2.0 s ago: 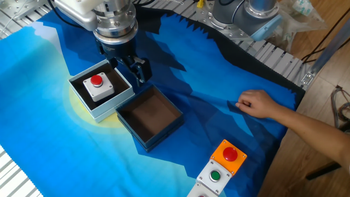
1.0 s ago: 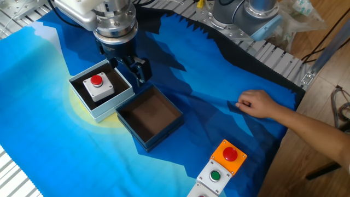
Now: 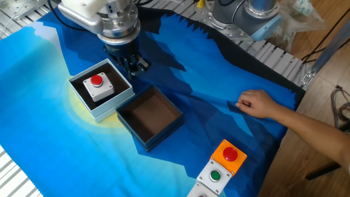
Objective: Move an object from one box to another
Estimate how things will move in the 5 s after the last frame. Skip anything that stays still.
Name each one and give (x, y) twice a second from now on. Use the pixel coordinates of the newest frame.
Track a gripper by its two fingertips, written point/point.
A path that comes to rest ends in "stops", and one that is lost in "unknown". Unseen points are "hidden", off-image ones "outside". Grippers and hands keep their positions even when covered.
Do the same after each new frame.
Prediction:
gripper: (133, 74)/(133, 73) (132, 74)/(132, 74) (131, 73)/(130, 73) (130, 73)/(130, 73) (128, 75)/(121, 72) (109, 79)/(90, 77) (106, 80)/(78, 82) (106, 78)/(78, 85) (110, 82)/(83, 89) (113, 85)/(87, 92) (115, 83)/(89, 91)

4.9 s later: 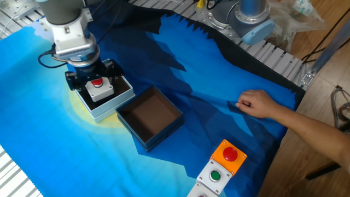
white switch box with red button: (99, 89) (100, 88) (100, 87) (98, 86) (97, 83) (97, 76) (109, 82) (130, 96) (141, 112) (144, 116) (147, 118)
gripper: (114, 85)/(88, 92) (116, 81)/(90, 88) (115, 83)/(90, 90) (102, 88)/(102, 88) (100, 83)/(100, 83) (97, 73)/(97, 73) (109, 75)/(109, 75) (131, 93)/(131, 93) (142, 110)/(142, 110) (145, 116)/(145, 116) (152, 122)/(142, 114)

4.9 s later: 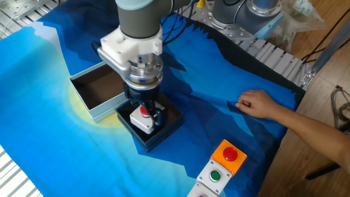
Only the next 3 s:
gripper: (150, 121)/(143, 115) (158, 125)/(140, 113) (161, 124)/(139, 113) (160, 118)/(141, 109) (149, 107)/(140, 102) (121, 89)/(121, 89) (96, 71)/(95, 71)

